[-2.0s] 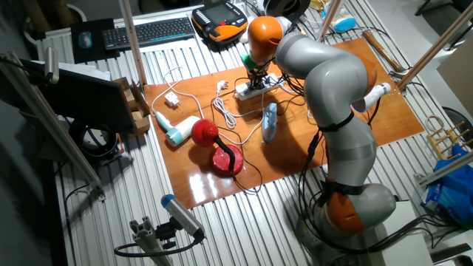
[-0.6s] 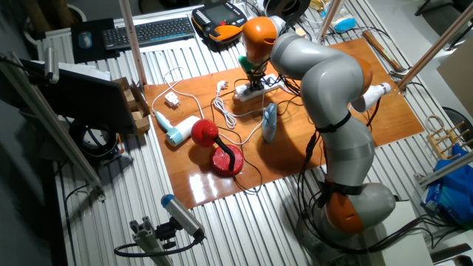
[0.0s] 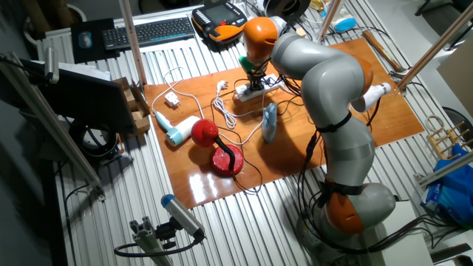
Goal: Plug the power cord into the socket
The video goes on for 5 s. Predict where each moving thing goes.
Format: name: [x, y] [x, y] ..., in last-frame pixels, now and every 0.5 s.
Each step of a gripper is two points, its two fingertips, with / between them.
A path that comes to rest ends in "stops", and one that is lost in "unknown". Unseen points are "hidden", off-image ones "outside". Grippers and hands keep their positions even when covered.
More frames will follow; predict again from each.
gripper: [252, 88]/[253, 90] [251, 87]/[254, 91] [250, 82]/[256, 92] [251, 81]/[256, 89] [252, 77]/[257, 85] [255, 78]/[257, 80] [255, 77]/[255, 77] [254, 77]/[254, 77] [256, 77]/[256, 77] [259, 78]/[259, 78] [261, 78]/[261, 78]

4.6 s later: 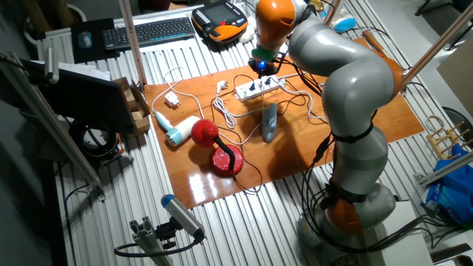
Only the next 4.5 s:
gripper: [260, 78]/[260, 78] [261, 79]/[261, 79] [260, 79]/[260, 79] [260, 79]/[260, 79] [260, 79]/[260, 79] [259, 79]/[259, 79] [260, 79]/[260, 79] [260, 80]/[260, 80] [265, 83]/[265, 83] [267, 86]/[267, 86]

